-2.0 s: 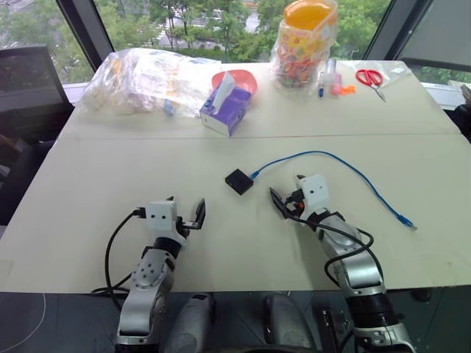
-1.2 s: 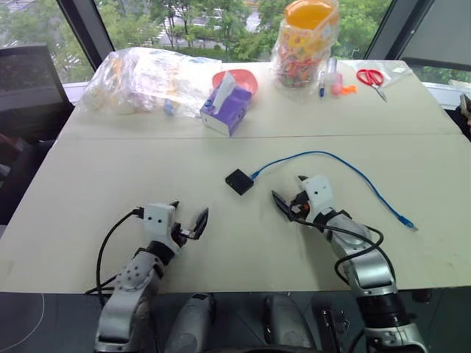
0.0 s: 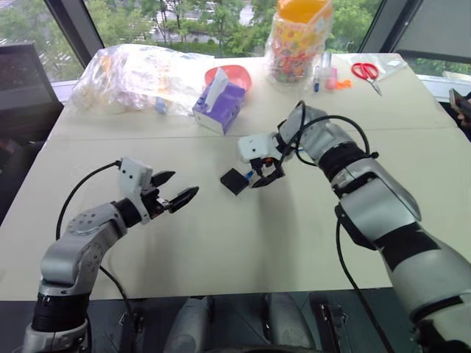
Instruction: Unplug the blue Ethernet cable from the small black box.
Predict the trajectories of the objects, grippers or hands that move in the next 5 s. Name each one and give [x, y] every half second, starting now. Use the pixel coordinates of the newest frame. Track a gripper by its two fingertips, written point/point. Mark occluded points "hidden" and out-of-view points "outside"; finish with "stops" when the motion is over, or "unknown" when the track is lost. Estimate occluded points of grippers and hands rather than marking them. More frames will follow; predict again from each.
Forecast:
small black box: [239, 182] [231, 169] [223, 152] [216, 151] [213, 152] [204, 154] [204, 154] [205, 150] [205, 150] [203, 152] [202, 154]
blue Ethernet cable: [343, 166] [336, 163] [325, 159] [318, 164] [314, 167] [311, 168] [309, 168] [309, 171] stops
left gripper: [175, 172]/[199, 188] [173, 164]/[199, 177] [186, 155]/[207, 166] [203, 151]/[216, 163] [210, 152]/[216, 159] [202, 154]/[208, 161] [202, 153]/[208, 161] [204, 149]/[210, 157] [204, 149]/[210, 157] [202, 152]/[208, 159] [202, 153]/[208, 160]
right gripper: [244, 161]/[251, 187] [240, 162]/[244, 171] [236, 150]/[238, 155] [231, 150]/[233, 156] [231, 149]/[231, 161] [233, 144]/[229, 173] [229, 149]/[229, 167] [223, 151]/[223, 163] [224, 153]/[221, 161] [223, 157]/[221, 164] [222, 158]/[219, 165]

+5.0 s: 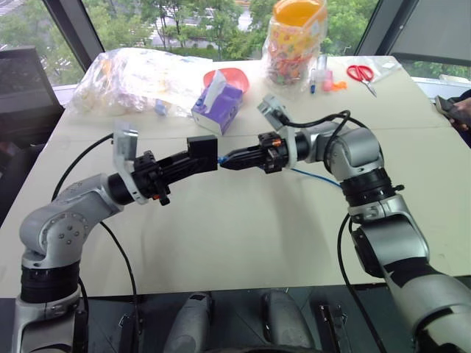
small black box: [202, 154] [201, 156] [200, 158] [203, 160] [204, 160] [204, 160] [208, 160] [220, 160] [224, 168] [209, 157] [210, 155]
blue Ethernet cable: [308, 174] [308, 174] [308, 175] [307, 175] [306, 176] [306, 175] [306, 176] [309, 181] [311, 187] [304, 188] [303, 190]
left gripper: [202, 153]/[208, 160] [201, 155]/[206, 163] [200, 157]/[205, 165] [203, 159]/[208, 167] [204, 160]/[209, 168] [204, 160]/[209, 168] [208, 159]/[213, 167] [220, 159]/[224, 168] [222, 166]/[227, 176] [208, 156]/[214, 168] [210, 154]/[216, 165]
right gripper: [222, 158]/[219, 165] [223, 158]/[221, 166] [223, 157]/[223, 167] [221, 162]/[220, 170] [222, 165]/[219, 172] [223, 164]/[220, 172] [228, 163]/[225, 171] [240, 165]/[238, 173] [243, 175]/[241, 182] [250, 165]/[255, 174] [243, 162]/[244, 171]

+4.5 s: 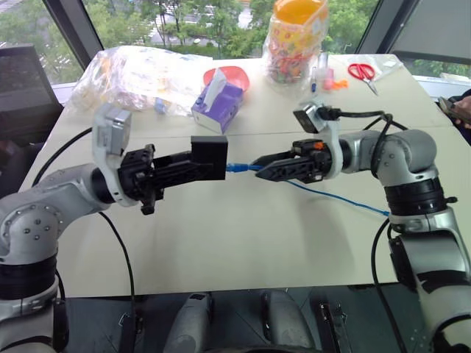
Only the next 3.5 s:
small black box: [209, 157] [210, 155] [212, 153] [211, 154] [210, 154] [199, 154] [217, 155] [234, 158]
left gripper: [208, 156]/[214, 168] [210, 154]/[216, 165] [211, 151]/[218, 162] [210, 152]/[216, 163] [210, 152]/[216, 163] [199, 153]/[204, 163] [215, 153]/[220, 161] [232, 157]/[237, 164]
right gripper: [250, 165]/[255, 174] [243, 162]/[244, 171] [236, 160]/[233, 168] [233, 160]/[230, 168] [235, 161]/[233, 168] [263, 149]/[261, 153] [272, 143]/[262, 148] [281, 133]/[262, 141]

